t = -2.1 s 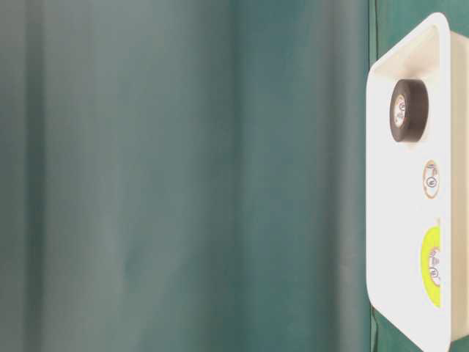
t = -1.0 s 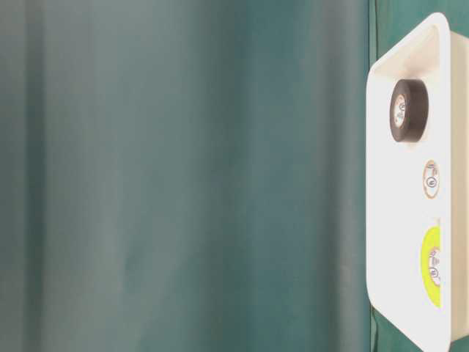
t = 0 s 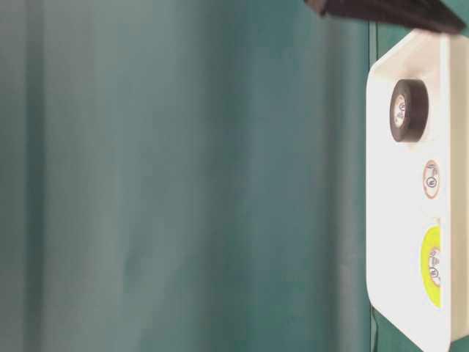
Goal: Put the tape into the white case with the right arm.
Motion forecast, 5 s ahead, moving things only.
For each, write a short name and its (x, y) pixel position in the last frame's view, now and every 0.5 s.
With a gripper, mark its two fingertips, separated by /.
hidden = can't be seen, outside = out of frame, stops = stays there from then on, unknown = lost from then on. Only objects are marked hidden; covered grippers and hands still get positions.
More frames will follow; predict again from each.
teal tape roll: hidden hidden hidden hidden hidden hidden hidden (465, 117) (451, 113) (402, 104) (401, 99)
robot's right gripper: outside outside outside outside outside outside outside outside outside (417, 103)/(411, 103) (404, 101)/(399, 101)

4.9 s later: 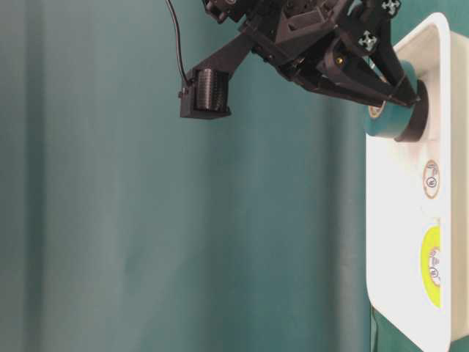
teal tape roll: (390, 99) (437, 97) stops
robot's right gripper: (404, 102)/(399, 101) (425, 94)/(391, 92) (416, 46)/(382, 49) outside outside outside outside outside outside/(434, 54) outside outside

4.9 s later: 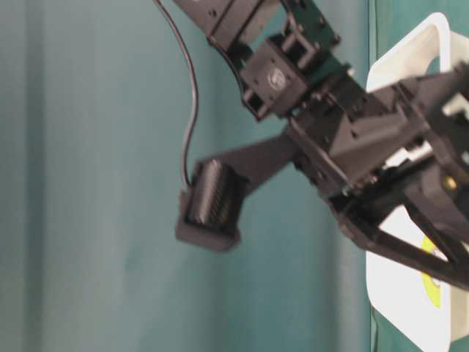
red tape roll: hidden hidden hidden hidden hidden hidden (423, 279) (392, 246) (360, 213) (387, 175) (399, 171)
robot's right gripper: outside outside outside outside outside outside (443, 290)/(435, 285) (391, 259)/(387, 255) (372, 231)/(368, 227) (379, 186)/(365, 173) (390, 188)/(363, 165)

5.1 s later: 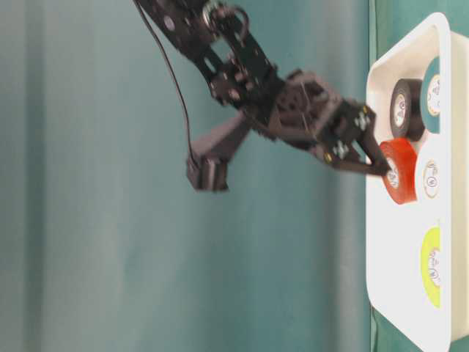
robot's right gripper: (385, 178)/(359, 155) (377, 73)/(350, 63) outside outside outside outside outside outside outside outside outside

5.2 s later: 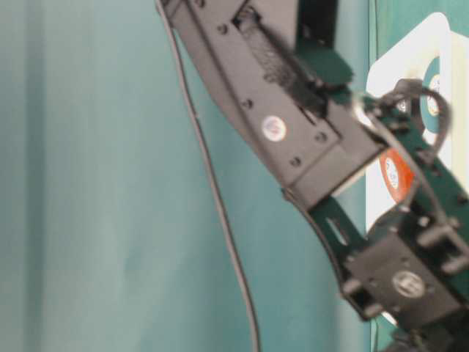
blue tape roll: hidden hidden hidden hidden hidden hidden hidden (361, 329) (357, 297) (370, 266) (399, 262)
robot's right gripper: outside outside outside outside outside outside outside (361, 342)/(358, 335) (372, 316)/(369, 310) (363, 272)/(360, 266) (372, 284)/(352, 251)

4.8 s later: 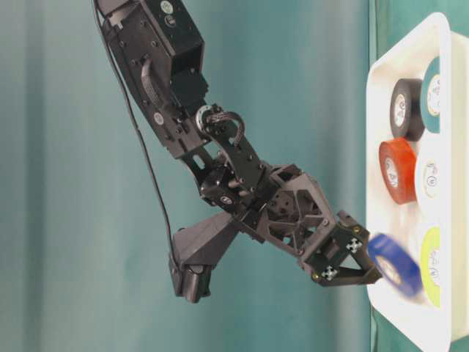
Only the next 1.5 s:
blue tape roll: (395, 265) (407, 258) stops
robot's right gripper: (372, 283)/(351, 249) (375, 280)/(354, 247) (349, 180)/(331, 157) (347, 69)/(330, 59)

